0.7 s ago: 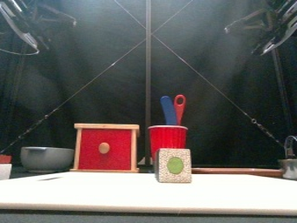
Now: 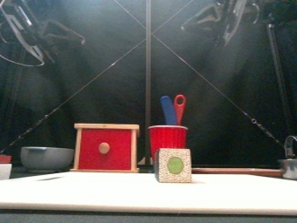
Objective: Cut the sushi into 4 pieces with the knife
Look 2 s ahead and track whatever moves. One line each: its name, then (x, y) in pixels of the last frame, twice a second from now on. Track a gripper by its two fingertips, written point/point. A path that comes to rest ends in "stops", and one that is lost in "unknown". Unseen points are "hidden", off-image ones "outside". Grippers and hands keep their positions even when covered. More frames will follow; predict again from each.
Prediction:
left gripper: (54, 62)/(84, 43) (55, 64)/(85, 45) (54, 66)/(84, 47) (53, 69)/(83, 51) (52, 70)/(82, 53)
right gripper: (182, 29)/(216, 46) (172, 47)/(185, 63) (170, 73)/(172, 81) (177, 98)/(180, 98) (179, 104)/(183, 106)

